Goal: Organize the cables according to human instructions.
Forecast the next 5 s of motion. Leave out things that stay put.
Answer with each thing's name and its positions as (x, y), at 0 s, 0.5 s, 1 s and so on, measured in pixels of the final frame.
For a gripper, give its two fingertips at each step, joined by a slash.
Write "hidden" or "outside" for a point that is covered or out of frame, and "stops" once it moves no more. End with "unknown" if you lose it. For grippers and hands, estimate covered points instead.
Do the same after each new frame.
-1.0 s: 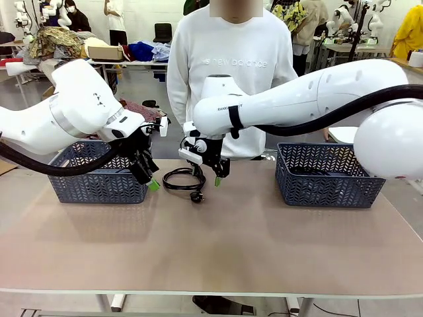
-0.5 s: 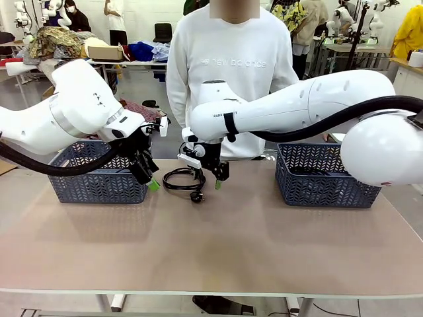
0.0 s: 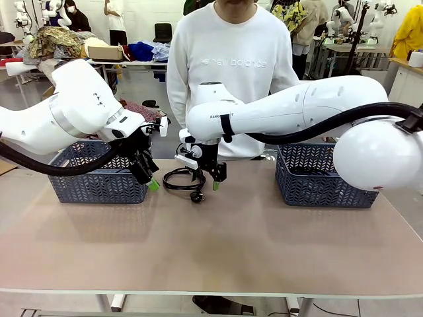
coiled black power cable: (186, 182) (186, 182) (186, 182) (187, 183) (187, 183) (187, 183) (192, 183) (193, 181) (196, 172) (212, 156) (234, 140)
robot's right gripper: (195, 180)/(215, 189) (195, 181)/(214, 190) (197, 181)/(215, 190) (198, 181)/(215, 190) (200, 183)/(214, 191) (203, 187)/(209, 191) (204, 188)/(207, 190) (204, 188)/(207, 190) (204, 177)/(207, 179) (219, 158)/(222, 160) (243, 140)/(245, 142)

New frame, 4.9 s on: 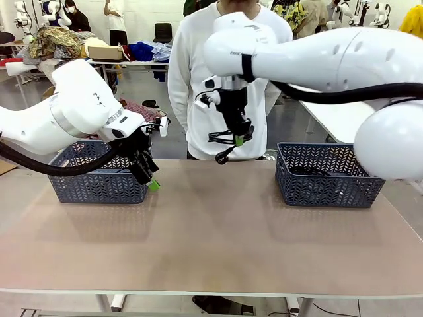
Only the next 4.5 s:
coiled black power cable: (228, 141) (256, 135) (282, 132) (304, 137) (317, 140) (323, 146) (320, 156) (317, 166) (315, 172) (315, 172)
robot's right gripper: (237, 144)/(239, 145) (265, 135)/(267, 137) (291, 135)/(293, 137) (307, 139)/(308, 142) (322, 145)/(323, 147) (328, 148)/(328, 150) (323, 155)/(324, 158) (321, 155)/(321, 163) (320, 148)/(321, 162) (320, 148)/(321, 162)

